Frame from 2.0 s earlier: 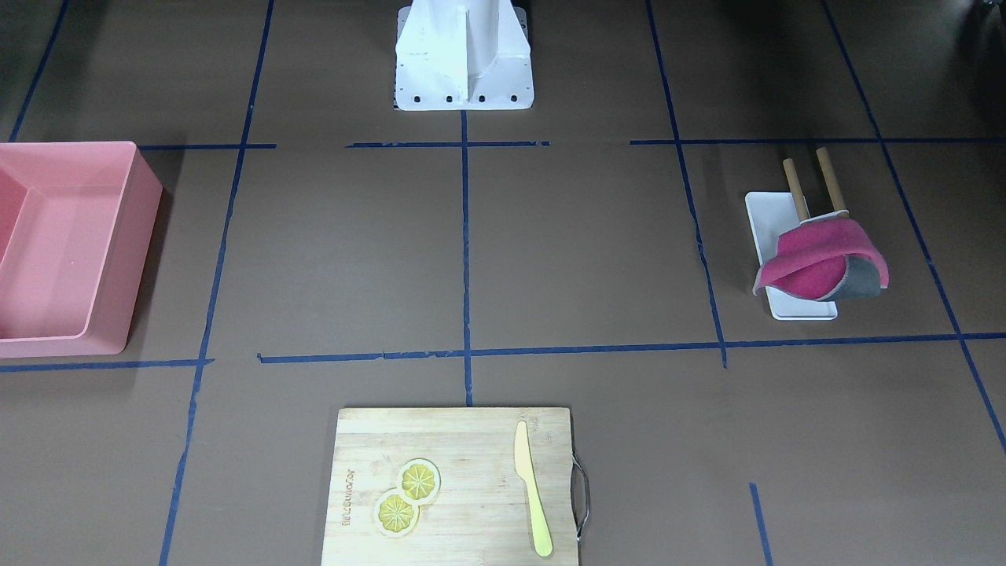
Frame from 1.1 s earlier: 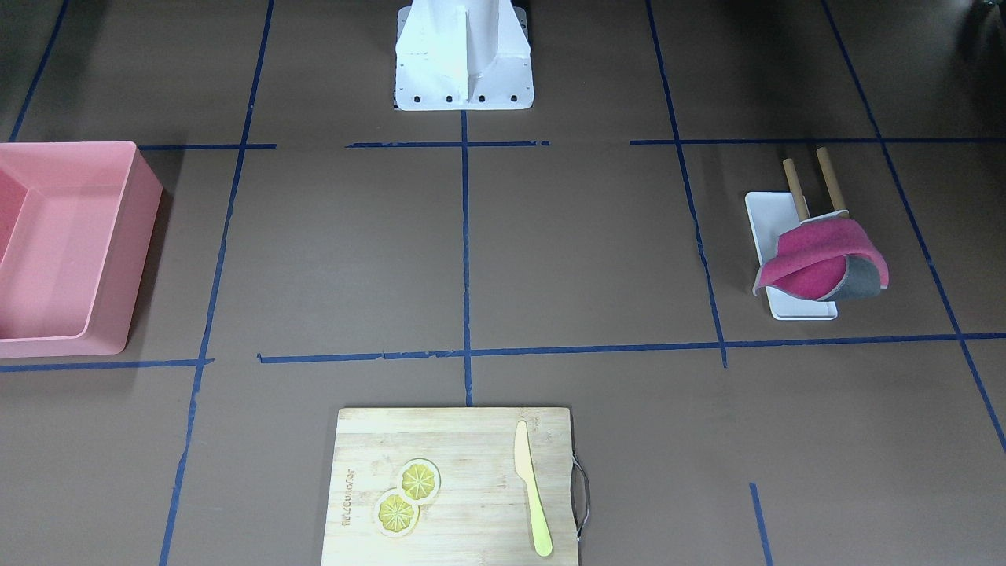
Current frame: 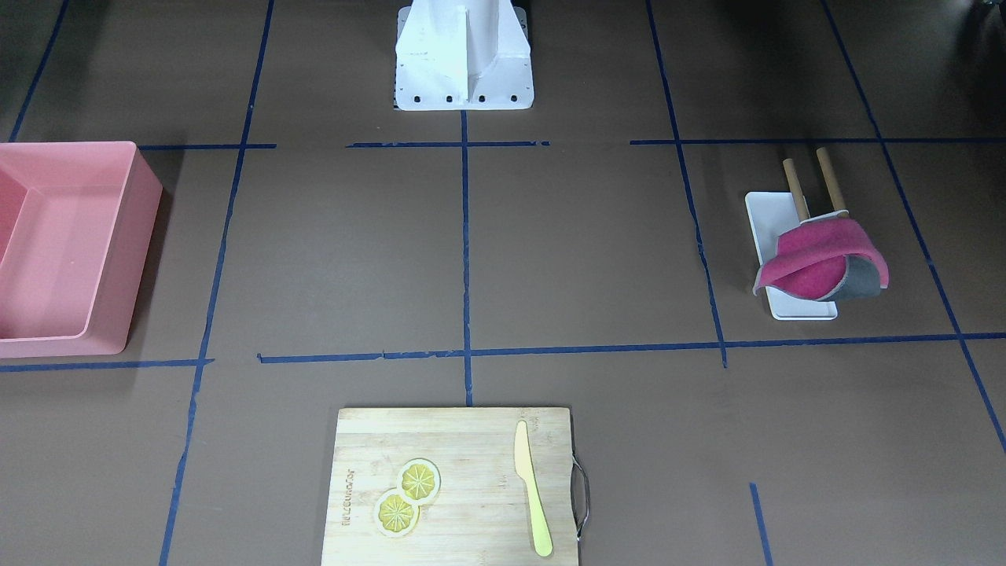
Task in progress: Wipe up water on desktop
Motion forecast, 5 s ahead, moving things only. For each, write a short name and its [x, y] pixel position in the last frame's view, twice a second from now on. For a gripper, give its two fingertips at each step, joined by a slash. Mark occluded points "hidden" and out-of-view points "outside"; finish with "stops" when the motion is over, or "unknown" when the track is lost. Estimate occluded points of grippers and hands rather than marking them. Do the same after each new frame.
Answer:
pink and grey cloth: [822, 261] [822, 261] [822, 261] [822, 261] [822, 261] [822, 261] [823, 261] [824, 261] [827, 260] [846, 245] [862, 229]
robot's left gripper: outside outside/[974, 193] [930, 213]/[877, 207] [900, 238]/[848, 232] [894, 250]/[846, 245] [890, 252]/[845, 247] [885, 251]/[840, 246] [878, 252]/[841, 247] [860, 252]/[851, 251] [859, 248]/[855, 248] [896, 209]/[893, 209]

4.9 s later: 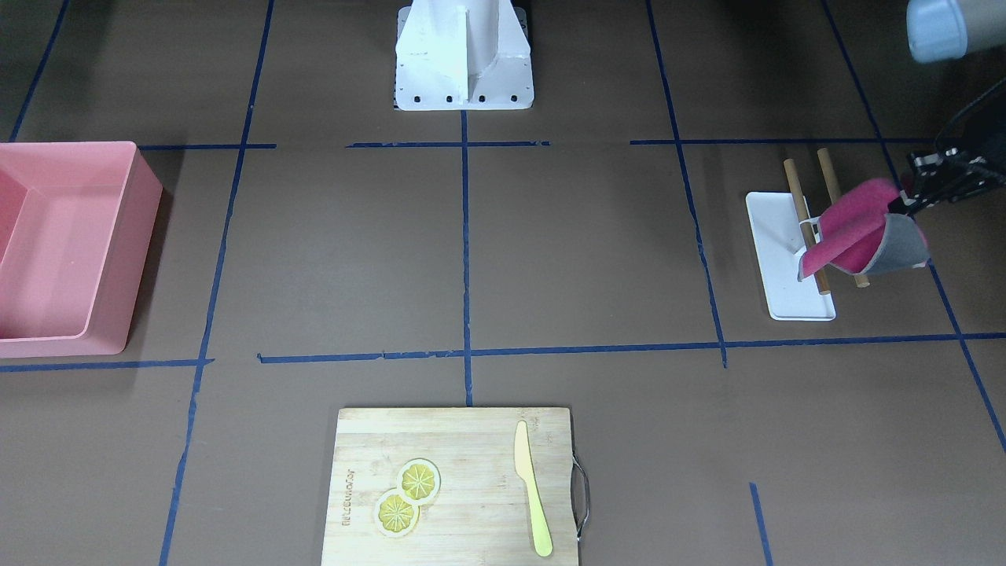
pink and grey cloth: [863, 233] [846, 207] [766, 211] [691, 216] [645, 227] [599, 226] [554, 213] [516, 198] [487, 182] [479, 178] [478, 176]
robot's left gripper: [895, 214]/[891, 214] [888, 183]/[883, 183] [801, 187]/[796, 188] [717, 192]/[713, 192] [668, 211]/[664, 212] [614, 215]/[610, 215] [568, 201]/[564, 200] [528, 178]/[524, 177] [499, 159]/[496, 157] [486, 147]/[482, 145] [485, 147]/[481, 145]
robot's right gripper: outside outside [1, 266]/outside [251, 243]/[178, 271] [375, 198]/[312, 234] [436, 163]/[383, 203] [456, 147]/[408, 190] [465, 143]/[420, 186] [474, 140]/[431, 184] [482, 142]/[439, 186] [483, 147]/[451, 180]

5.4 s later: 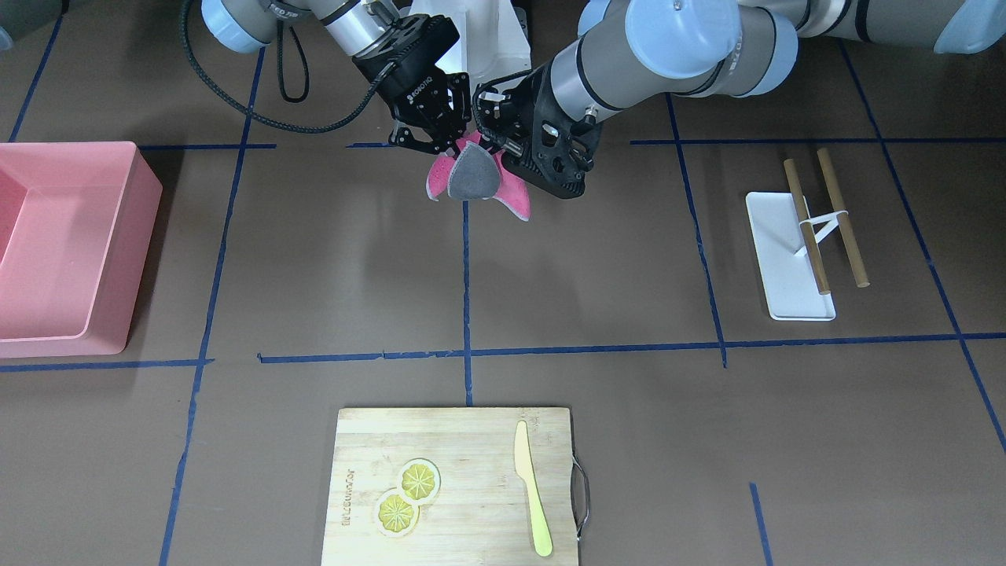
pink and grey cloth: [476, 174] [479, 177] [467, 173] [446, 166] [386, 174] [355, 187] [362, 204] [348, 229] [329, 256] [282, 294] [292, 289]
robot's left gripper: [485, 147]/[482, 145] [486, 147]/[481, 145] [524, 166]/[478, 141] [599, 198]/[540, 171] [717, 237]/[655, 214] [813, 259]/[743, 242] [914, 242]/[839, 226] [999, 233]/[919, 217] outside/[937, 211] outside/[937, 208] outside/[936, 199]
robot's right gripper: [473, 163]/[469, 167] [472, 162]/[470, 164] [468, 162]/[466, 164] [439, 151]/[437, 153] [371, 152]/[368, 153] [331, 161]/[328, 163] [344, 172]/[341, 174] [343, 192]/[341, 193] [294, 232]/[292, 233] [229, 284]/[226, 285] [229, 289]/[226, 289]

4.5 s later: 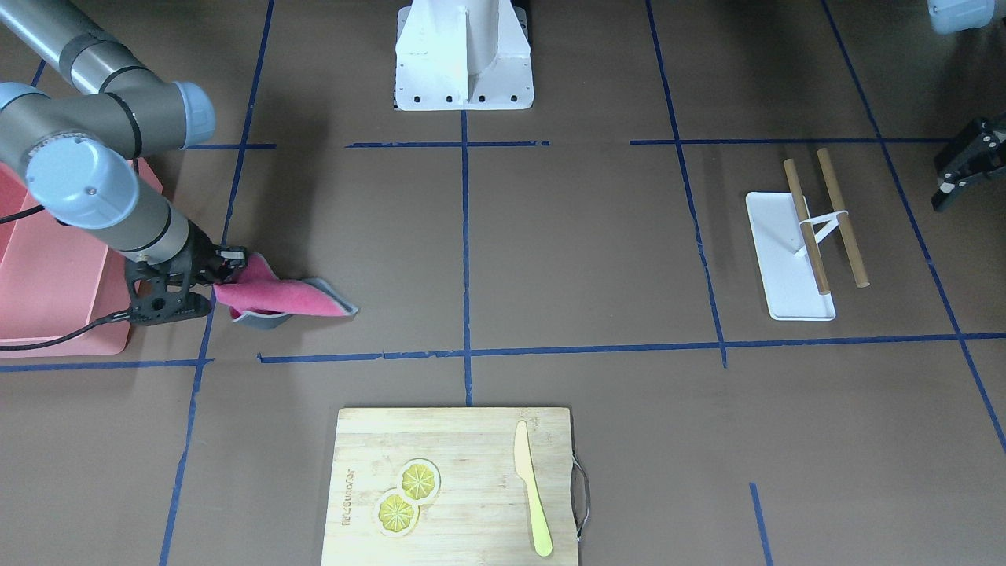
pink and grey cloth: [280, 296] [292, 289] [305, 282] [321, 237] [324, 220] [301, 262] [256, 286] [169, 277] [82, 267] [43, 265] [47, 269]
robot's left gripper: outside/[937, 208] outside/[935, 199] outside/[935, 200] outside/[936, 201] outside/[935, 199] outside/[935, 196] outside/[935, 196] outside/[960, 187] outside outside outside
robot's right gripper: [228, 285]/[225, 286] [231, 288]/[228, 289] [291, 228]/[289, 229] [329, 158]/[326, 159] [315, 173]/[313, 173] [260, 243]/[257, 243] [231, 286]/[228, 286] [169, 314]/[166, 314] [61, 263]/[58, 263] outside outside

